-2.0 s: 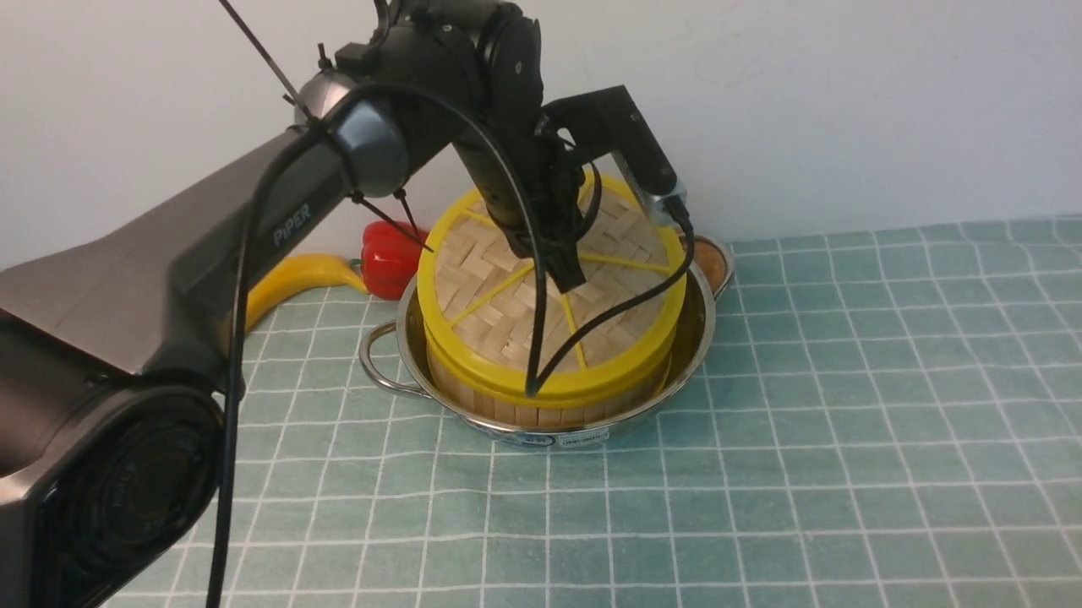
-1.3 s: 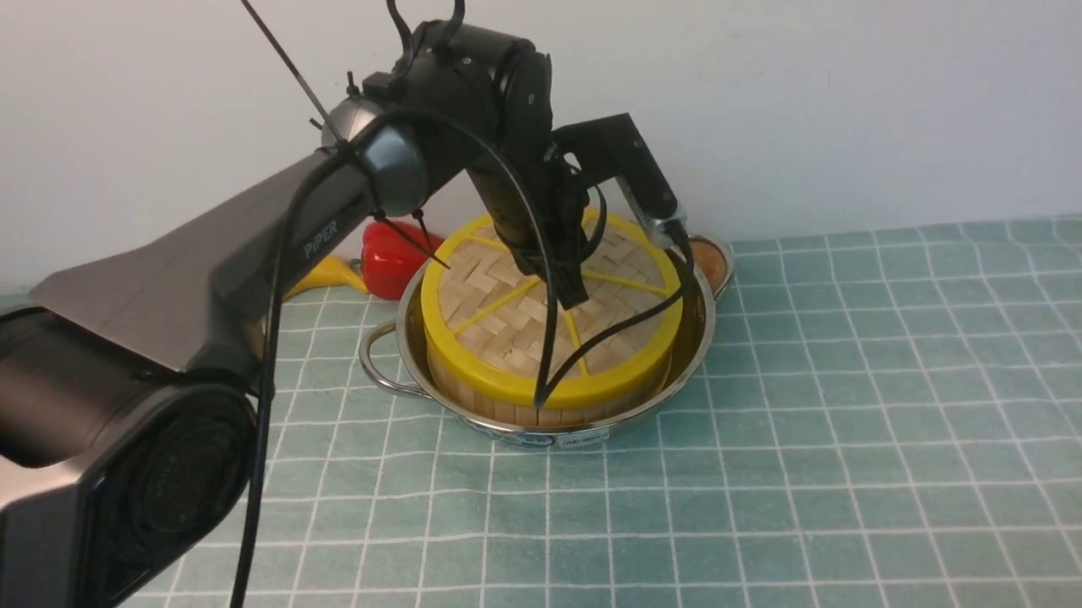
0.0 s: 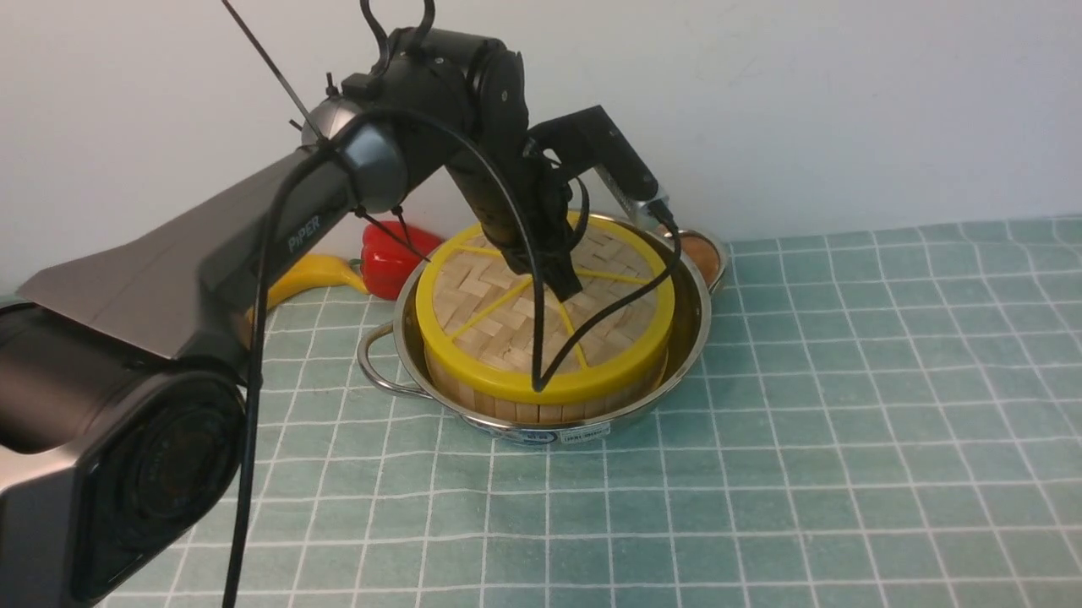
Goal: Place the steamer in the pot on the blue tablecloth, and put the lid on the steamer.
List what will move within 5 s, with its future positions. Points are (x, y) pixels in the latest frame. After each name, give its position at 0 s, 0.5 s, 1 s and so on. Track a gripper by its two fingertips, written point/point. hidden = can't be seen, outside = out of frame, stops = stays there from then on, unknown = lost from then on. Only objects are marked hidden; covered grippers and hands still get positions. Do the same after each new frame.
woven bamboo steamer lid with yellow rim: (546, 301) (546, 299) (546, 296) (547, 281) (552, 277) (551, 276) (549, 287) (546, 294) (540, 285) stops
robot's left gripper: (544, 258)/(551, 269) (542, 253)/(548, 265) (548, 256)/(554, 267) (547, 241)/(553, 253) (552, 242)/(558, 254) (555, 235)/(562, 246) (552, 242)/(559, 254) (550, 251)/(556, 262) (549, 250)/(555, 262) (541, 236)/(548, 248) (534, 242)/(541, 254)

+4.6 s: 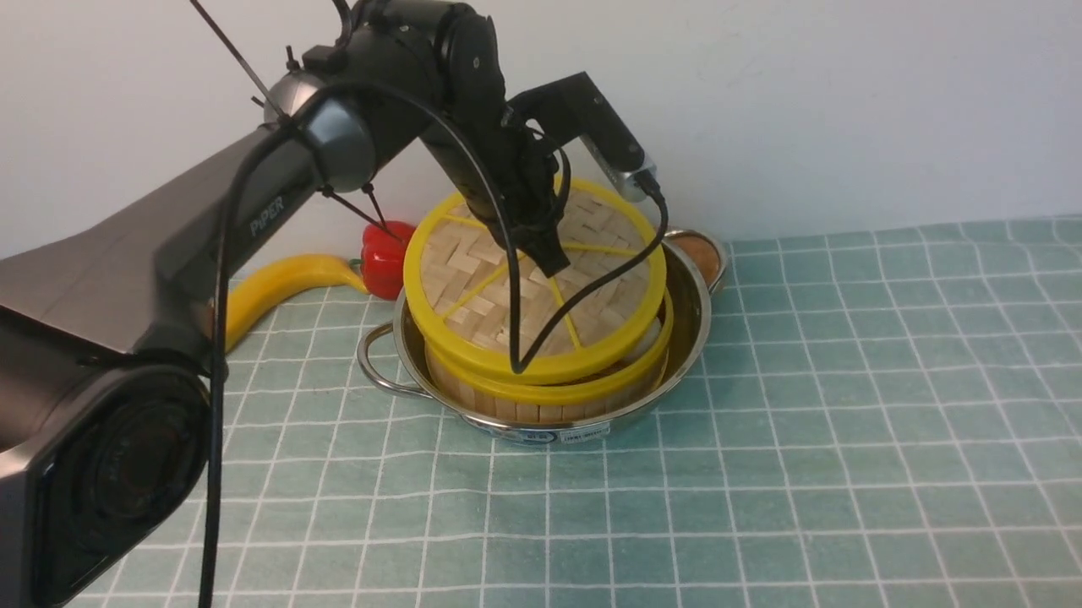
woven bamboo steamer lid with yellow rim: (534, 274) (539, 278) (543, 281) (546, 286) (547, 293) (548, 298) stops
robot's left gripper: (539, 232)/(546, 244) (535, 241)/(541, 253) (546, 241)/(552, 253) (549, 241)/(555, 252) (550, 250)/(557, 261) (552, 249)/(558, 260) (545, 252)/(556, 266) (523, 148)/(559, 187) outside/(537, 4) (352, 85)/(382, 100) (12, 515)/(57, 511)

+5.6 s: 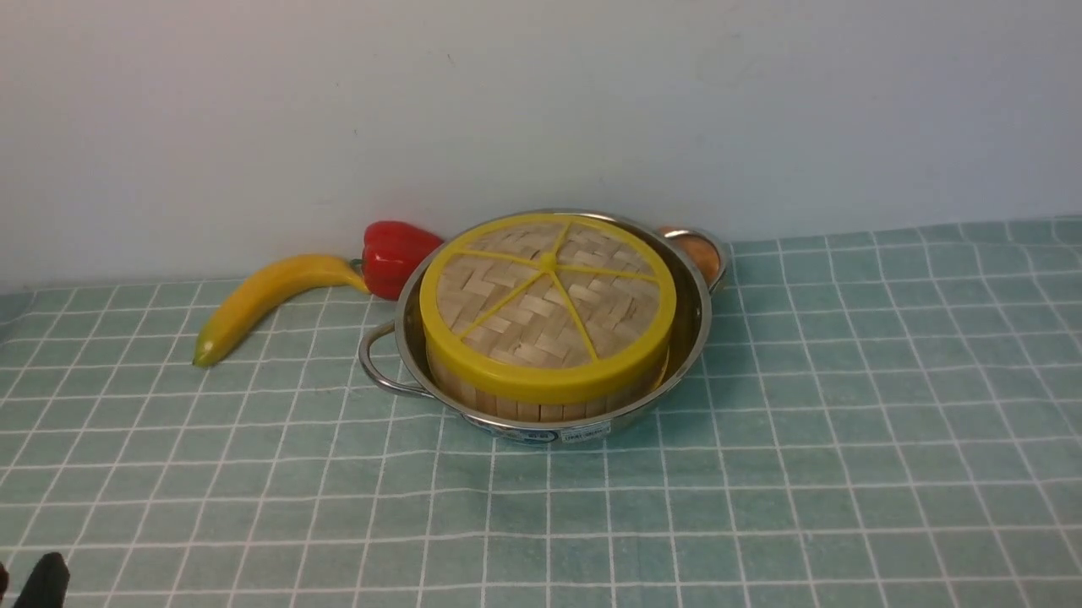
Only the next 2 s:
robot's left gripper: (4, 567)/(57, 567) outside outside stops

